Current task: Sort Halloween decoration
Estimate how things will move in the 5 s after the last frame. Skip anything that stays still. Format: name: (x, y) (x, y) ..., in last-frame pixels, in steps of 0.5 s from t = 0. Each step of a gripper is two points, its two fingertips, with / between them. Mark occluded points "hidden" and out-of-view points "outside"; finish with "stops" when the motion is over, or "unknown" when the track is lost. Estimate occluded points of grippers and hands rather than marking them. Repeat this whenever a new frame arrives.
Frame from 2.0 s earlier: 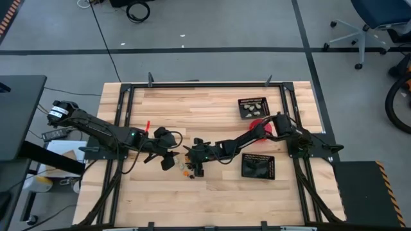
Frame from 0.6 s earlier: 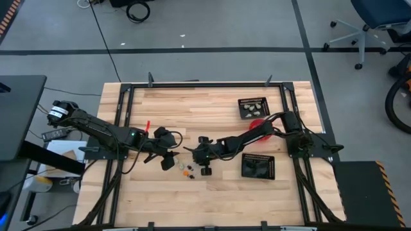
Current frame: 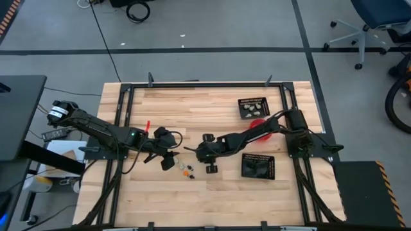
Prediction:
robot's right gripper: (201, 158)/(201, 154) (212, 151)/(212, 147) (231, 139)/(231, 134) (247, 131)/(248, 126) (258, 130)/(260, 126) (258, 133)/(260, 128) (256, 133)/(259, 127) (241, 129)/(244, 123) (212, 149)/(213, 142) (196, 167)/(197, 160) (181, 174)/(181, 165)

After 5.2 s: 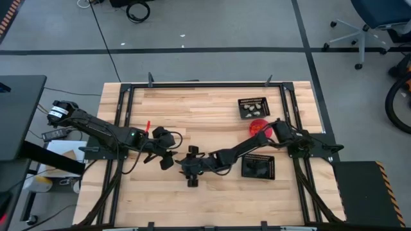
robot's right gripper: (179, 171)/(180, 161) (181, 169)/(181, 160) (183, 167)/(183, 162) (191, 159)/(191, 154) (212, 142)/(213, 138) (225, 133)/(225, 129) (236, 119)/(237, 115) (247, 109)/(249, 105) (253, 110)/(255, 106) (252, 113)/(255, 109) (250, 112)/(254, 108)

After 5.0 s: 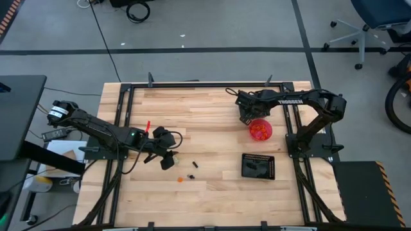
robot's left gripper: (176, 145)/(178, 152) (176, 145)/(178, 152) (178, 144)/(180, 151) (175, 145)/(177, 152) (171, 147)/(173, 154) (168, 143)/(171, 150) stops
robot's right gripper: (250, 112)/(254, 108) (242, 113)/(246, 107) (217, 135)/(220, 128) (194, 154)/(195, 146) (180, 164)/(181, 155) (175, 165)/(176, 155) (172, 163)/(173, 154) (176, 163)/(176, 158) (179, 162)/(179, 158) (190, 155)/(190, 152) (202, 145)/(202, 141)

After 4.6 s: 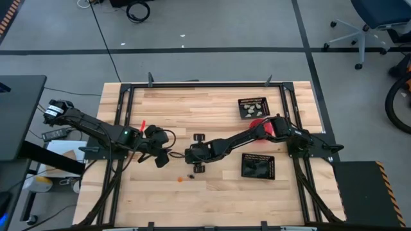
robot's right gripper: (192, 153)/(192, 150) (205, 143)/(205, 140) (221, 129)/(221, 126) (230, 116)/(230, 113) (247, 109)/(248, 106) (248, 104)/(251, 101) (247, 108)/(250, 104) (238, 110)/(241, 105) (219, 130)/(222, 125) (201, 152)/(202, 146) (192, 164)/(194, 158)

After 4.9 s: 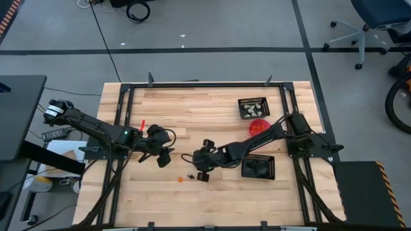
robot's right gripper: (193, 163)/(195, 157) (192, 165)/(194, 158) (193, 168)/(195, 162) (194, 168)/(195, 164) (200, 166)/(200, 165) (219, 166)/(219, 164) (243, 160)/(244, 158) (255, 162)/(255, 160) (254, 165)/(256, 161) (244, 163)/(246, 158) (224, 171)/(225, 165)

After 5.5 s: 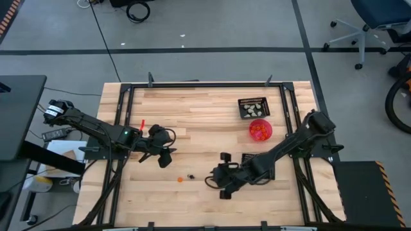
robot's right gripper: (211, 179)/(211, 173) (199, 180)/(199, 174) (192, 180)/(193, 173) (189, 180)/(190, 171) (190, 178)/(190, 173) (193, 176)/(193, 174) (204, 171)/(204, 169) (225, 168)/(226, 166) (248, 162)/(249, 160) (256, 167)/(256, 164) (255, 167)/(256, 162)

